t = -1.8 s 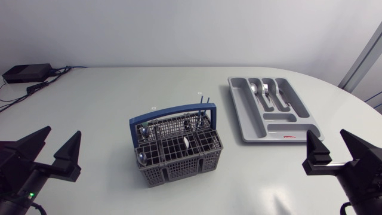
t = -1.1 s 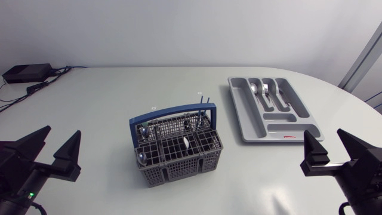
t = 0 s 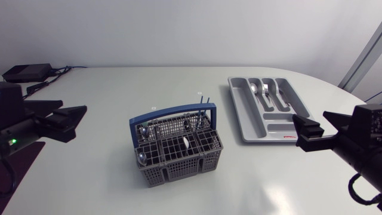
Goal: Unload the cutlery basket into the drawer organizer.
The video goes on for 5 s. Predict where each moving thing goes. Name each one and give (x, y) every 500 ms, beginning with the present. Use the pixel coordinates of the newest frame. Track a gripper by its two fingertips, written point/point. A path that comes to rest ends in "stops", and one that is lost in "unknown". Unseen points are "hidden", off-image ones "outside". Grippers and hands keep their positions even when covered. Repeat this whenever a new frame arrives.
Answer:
gray cutlery basket with blue handle: (178, 148) (178, 148) (178, 148) (180, 142) (183, 132) (183, 128) stops
small metal spoon: (145, 165) (145, 165) (145, 165) (148, 157) (151, 141) (151, 136) stops
white plastic spoon: (187, 148) (187, 148) (187, 148) (189, 144) (189, 135) (190, 131) stops
blue chopstick: (204, 119) (204, 119) (204, 119) (207, 117) (213, 112) stops
blue chopstick: (199, 118) (199, 118) (199, 118) (203, 115) (208, 110) stops
robot's left gripper: (67, 107)/(93, 114) (103, 133)/(117, 152) (124, 154)/(128, 167) (136, 141)/(140, 152) (144, 123)/(148, 132) (143, 122)/(148, 131) (122, 108)/(132, 125) (118, 111)/(131, 133) (109, 120)/(123, 142) (106, 124)/(121, 145) (99, 121)/(115, 141)
robot's right gripper: (290, 117)/(323, 115) (263, 140)/(288, 128) (243, 141)/(249, 136) (224, 147)/(227, 143) (221, 141)/(225, 138) (222, 138)/(225, 135) (227, 136)/(243, 123) (229, 149)/(248, 130) (181, 138)/(200, 121) (148, 128)/(170, 117) (142, 135)/(159, 128)

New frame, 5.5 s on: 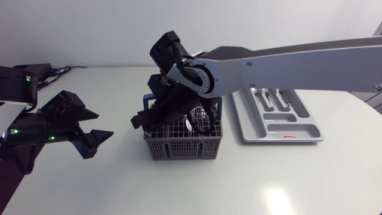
small metal spoon: (151, 136) (151, 137) (150, 137) (149, 136) (150, 133) (152, 124) (183, 106) (243, 102) (284, 110) (287, 120) (289, 130)
robot's left gripper: (100, 120)/(116, 140) (101, 120)/(116, 140) (101, 120)/(117, 140) (102, 121)/(117, 140) (102, 123)/(118, 142) (103, 123)/(118, 142) (106, 124)/(120, 143) (110, 125)/(124, 145) (113, 125)/(126, 146) stops
robot's right gripper: (142, 130)/(156, 126) (144, 131)/(150, 128) (144, 130)/(145, 130) (140, 127)/(140, 127) (144, 122)/(144, 122) (145, 115)/(146, 115) (173, 95)/(174, 95) (258, 80)/(258, 80) (289, 108)/(289, 108) (284, 125)/(284, 126) (278, 130)/(287, 130)

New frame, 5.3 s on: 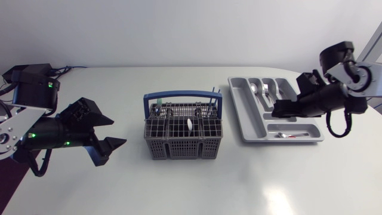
white plastic spoon: (190, 131) (190, 131) (190, 131) (190, 130) (190, 130) (190, 130) (190, 130) (190, 130) (190, 130) (190, 128) (190, 123)
robot's left gripper: (115, 127)/(128, 148) (128, 122)/(140, 148) (175, 116)/(189, 138) (178, 119)/(194, 129) (183, 131)/(197, 140) (182, 124)/(195, 131) (184, 122)/(196, 128) (187, 129)/(193, 133) (188, 130)/(192, 132) (190, 130)/(191, 131) (190, 118)/(191, 118)
robot's right gripper: (270, 117)/(289, 117) (242, 120)/(263, 109) (258, 132)/(279, 120) (262, 134)/(284, 122) (264, 138)/(285, 126) (263, 135)/(285, 124) (263, 137)/(284, 125) stops

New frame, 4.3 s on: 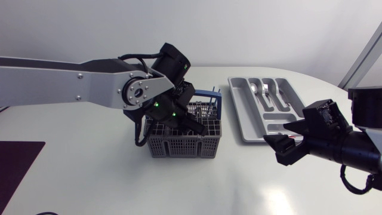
white plastic spoon: (190, 130) (190, 125) (190, 119) (198, 123) (216, 157) (226, 162) (230, 161) (231, 158) (273, 130) (291, 120) (296, 122)
robot's left gripper: (190, 131)/(191, 131) (190, 124)/(191, 125) (190, 114)/(191, 115) (195, 124)/(196, 125) (212, 172)/(212, 174) (222, 169)/(222, 171) (227, 167)/(227, 169) (228, 147)/(229, 159) (190, 89)/(203, 109) (157, 108)/(171, 129) (143, 118)/(157, 140)
robot's right gripper: (262, 139)/(284, 127) (262, 139)/(284, 127) (261, 137)/(282, 124) (252, 150)/(267, 127) (238, 175)/(245, 141) (230, 181)/(232, 155) (225, 174)/(227, 163) (225, 170)/(225, 170) (267, 143)/(267, 143) (295, 124)/(295, 124) (302, 127)/(302, 127)

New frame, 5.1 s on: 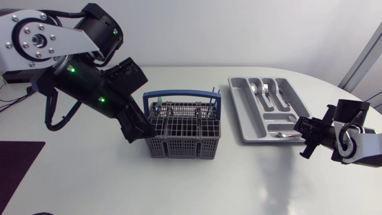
white plastic spoon: (297, 123) (282, 132) stops
blue chopstick: (213, 109) (213, 109) (213, 109) (212, 110) (210, 113) (213, 123) (218, 135) (219, 134) (219, 134) (220, 133) (227, 125)
blue chopstick: (209, 107) (209, 107) (209, 107) (209, 108) (207, 111) (211, 120) (216, 131) stops
robot's left gripper: (142, 120)/(156, 143) (131, 132)/(145, 155) (127, 151)/(140, 175) (133, 156)/(146, 178) (137, 154)/(150, 174) (138, 136)/(151, 151) (148, 121)/(161, 135) (134, 117)/(147, 136) (131, 120)/(144, 142) stops
robot's right gripper: (302, 128)/(302, 128) (293, 132)/(302, 117) (271, 128)/(285, 105) (235, 101)/(250, 85) (217, 98)/(231, 89) (211, 109)/(224, 98) (217, 119)/(231, 105) (232, 133)/(244, 117) (220, 129)/(228, 118) (224, 127)/(225, 126) (231, 113)/(231, 113)

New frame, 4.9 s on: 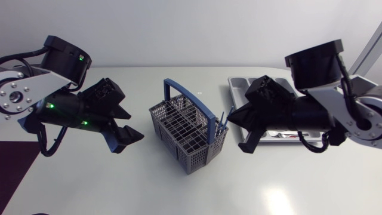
blue chopstick: (223, 128) (240, 112) (257, 97) (256, 104) (249, 116) stops
blue chopstick: (217, 132) (217, 132) (217, 132) (217, 132) (217, 132) (217, 132) (217, 132) (217, 133) (222, 125) (236, 117) (249, 108)
robot's left gripper: (130, 122)/(144, 144) (130, 122)/(143, 145) (130, 124)/(143, 147) (131, 123)/(144, 147) (131, 123)/(144, 147) (129, 127)/(142, 153) (133, 131)/(145, 158) stops
robot's right gripper: (228, 119)/(228, 119) (263, 70)/(264, 70) (264, 82)/(264, 82) (257, 101)/(257, 101) (248, 95)/(259, 91) (239, 120)/(250, 103) (218, 128)/(224, 113) (218, 127)/(219, 124) (223, 117)/(224, 117) (256, 73)/(256, 73) (264, 90)/(264, 90)

